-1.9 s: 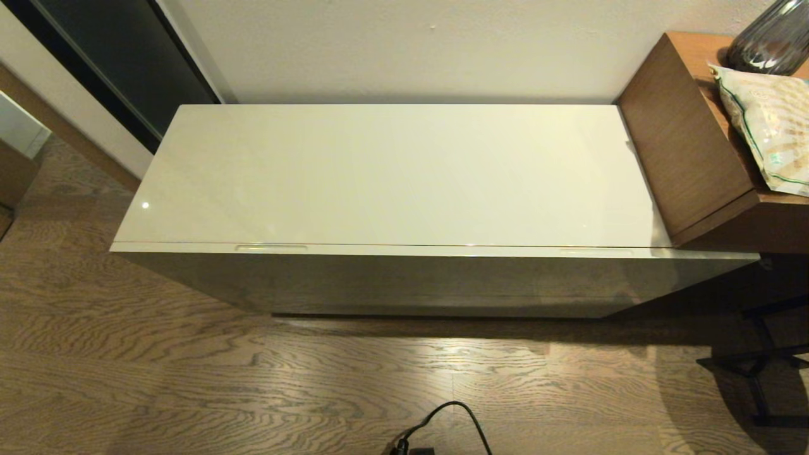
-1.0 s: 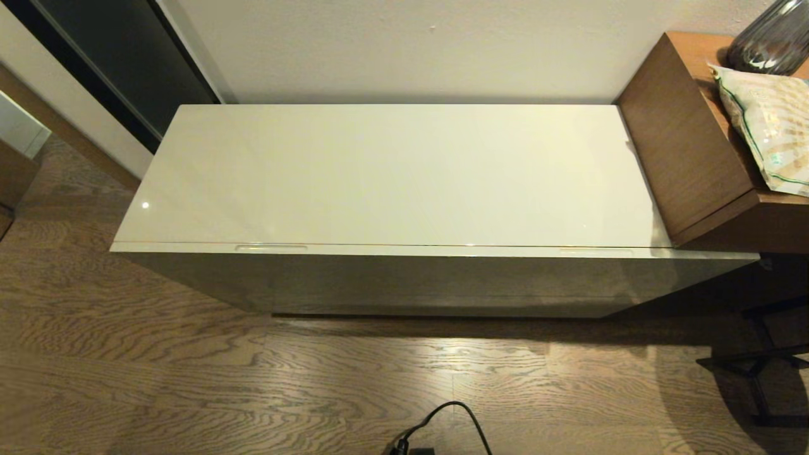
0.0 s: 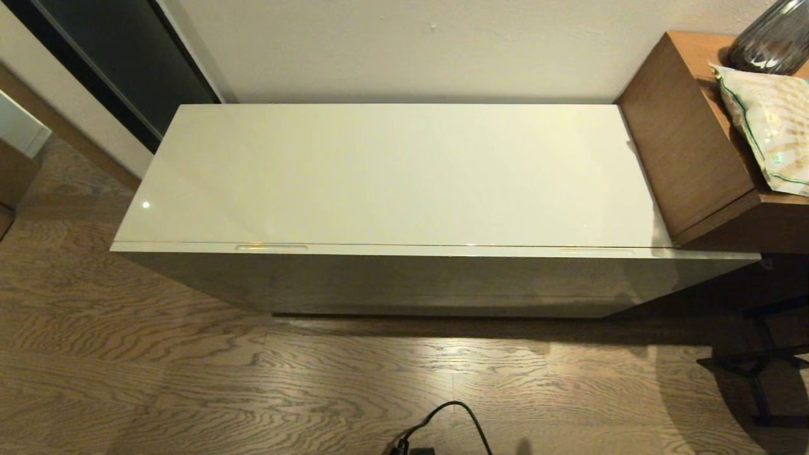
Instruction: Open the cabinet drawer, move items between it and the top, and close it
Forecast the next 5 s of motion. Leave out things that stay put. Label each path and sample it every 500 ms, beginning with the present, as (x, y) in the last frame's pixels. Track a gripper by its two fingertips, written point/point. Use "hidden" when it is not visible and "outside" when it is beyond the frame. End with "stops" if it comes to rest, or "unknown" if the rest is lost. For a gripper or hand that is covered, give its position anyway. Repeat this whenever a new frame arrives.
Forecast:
glossy cream drawer: (435, 270) (435, 270) (435, 270) (435, 270) (435, 270) (434, 273) (433, 290) (432, 337) (432, 349) stops
plastic-wrapped white slippers: hidden hidden hidden hidden hidden hidden hidden (617, 334) (617, 342) (608, 341) (600, 336)
robot's right gripper: outside outside (735, 301)/(737, 301) (642, 264)/(644, 264) (611, 255)/(612, 255) (605, 266)/(606, 267) (613, 315)/(615, 315) (667, 373)/(669, 373) (800, 447)/(802, 448) (798, 442)/(800, 442) (752, 407)/(754, 407)

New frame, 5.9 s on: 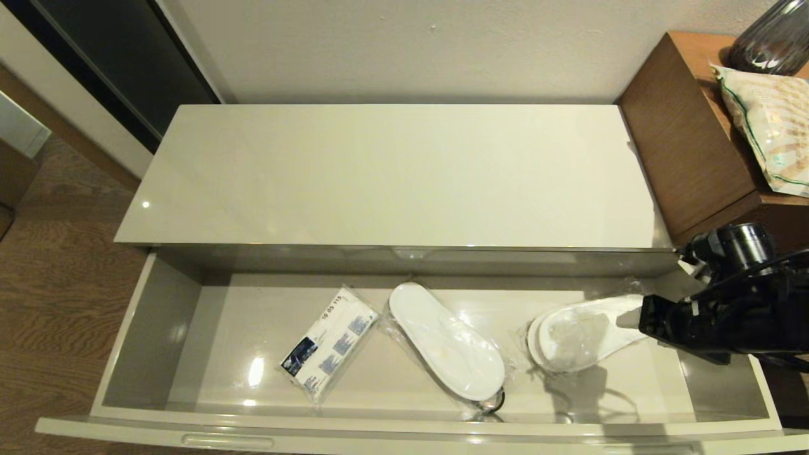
robot's right gripper: (625, 332)/(666, 348) (624, 318)/(681, 339) (630, 308)/(693, 332) (629, 296)/(692, 317) (643, 308)/(716, 330) (624, 308)/(695, 326) (610, 319)/(680, 334) (613, 329)/(687, 341) (613, 326)/(687, 338) (604, 304)/(675, 319) (601, 291)/(671, 307)

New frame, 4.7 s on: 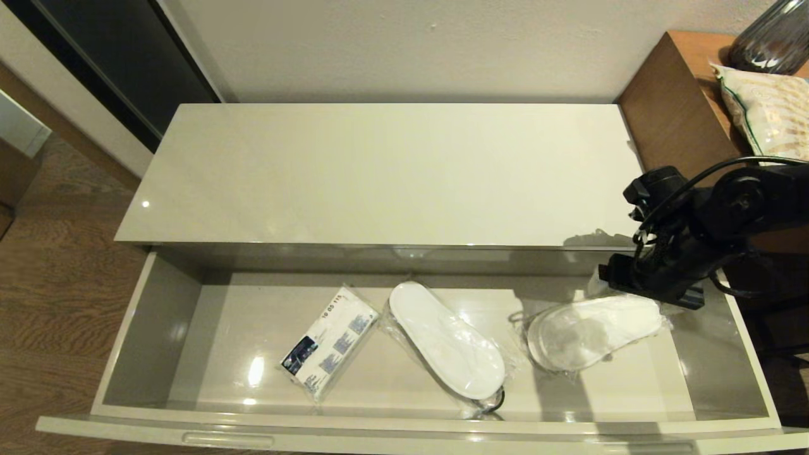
robot's right gripper: (600, 296)/(670, 312) (603, 288)/(674, 305) (608, 286)/(680, 308) (609, 283)/(681, 307) (588, 279)/(653, 309) (572, 313)/(636, 347) (581, 341)/(646, 376) (568, 344)/(626, 379) (560, 340)/(615, 373) (564, 327)/(619, 361) (552, 313)/(599, 345)

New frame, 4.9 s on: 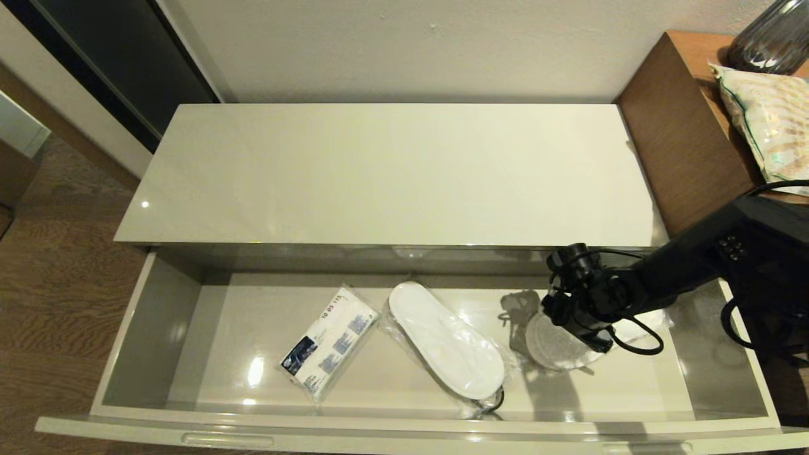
plastic-wrapped white slippers: (592, 330) (603, 351) (603, 351) (602, 350) (601, 349) (590, 346) (590, 339) (600, 332) (614, 302) (607, 279) (574, 290)
robot's right gripper: (553, 314)/(600, 346) (560, 339)/(613, 367) (563, 337)/(617, 365) (554, 327)/(601, 359) (564, 332)/(594, 352) (580, 336)/(583, 338) (596, 330)/(599, 332) (607, 303)/(610, 305) (626, 278)/(628, 280) (643, 212)/(646, 213) (657, 182)/(659, 182)

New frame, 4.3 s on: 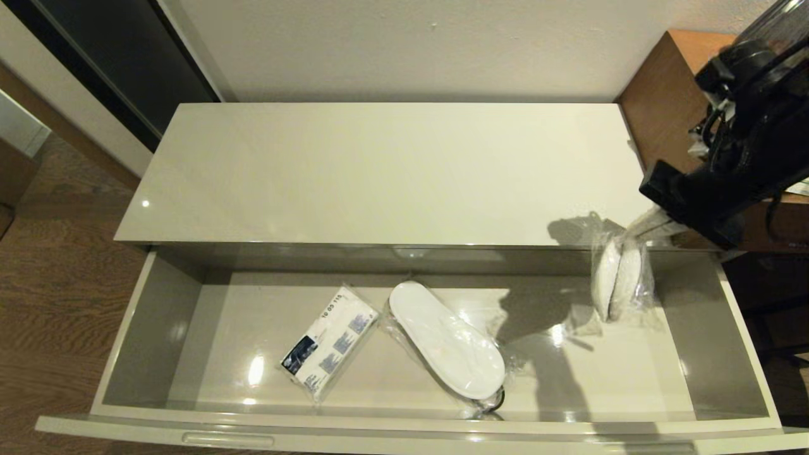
plastic-wrapped white slippers: (622, 274) (589, 285) (556, 296) (530, 305) stops
robot's right gripper: (634, 239)/(636, 240) (656, 179)/(658, 179) (674, 238)/(676, 238) (672, 306)/(674, 305) (654, 288)/(655, 286) (650, 305)/(650, 303) (624, 351)/(620, 317) (583, 392)/(578, 339) (540, 355)/(545, 305) (530, 335)/(540, 288) (520, 332)/(534, 287)

